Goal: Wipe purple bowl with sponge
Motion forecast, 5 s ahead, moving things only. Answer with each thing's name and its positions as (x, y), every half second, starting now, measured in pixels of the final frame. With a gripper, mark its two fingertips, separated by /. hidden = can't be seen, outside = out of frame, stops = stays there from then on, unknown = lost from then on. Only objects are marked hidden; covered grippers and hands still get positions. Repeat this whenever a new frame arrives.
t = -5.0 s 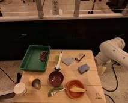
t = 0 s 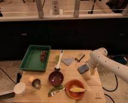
robot's right gripper: (92, 75)/(86, 63) (91, 75)/(85, 63) (91, 75)/(85, 63) (90, 75)/(85, 64) (89, 75)/(84, 64) stops

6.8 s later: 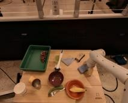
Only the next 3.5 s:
blue sponge: (83, 69) (83, 69) (83, 69) (83, 69) (83, 69) (83, 71) (82, 72) (82, 72)
robot's right gripper: (89, 74)/(84, 64) (89, 74)/(84, 64) (89, 74)/(85, 64) (88, 73)/(85, 65) (87, 70)/(87, 68) (87, 70)/(87, 69) stops

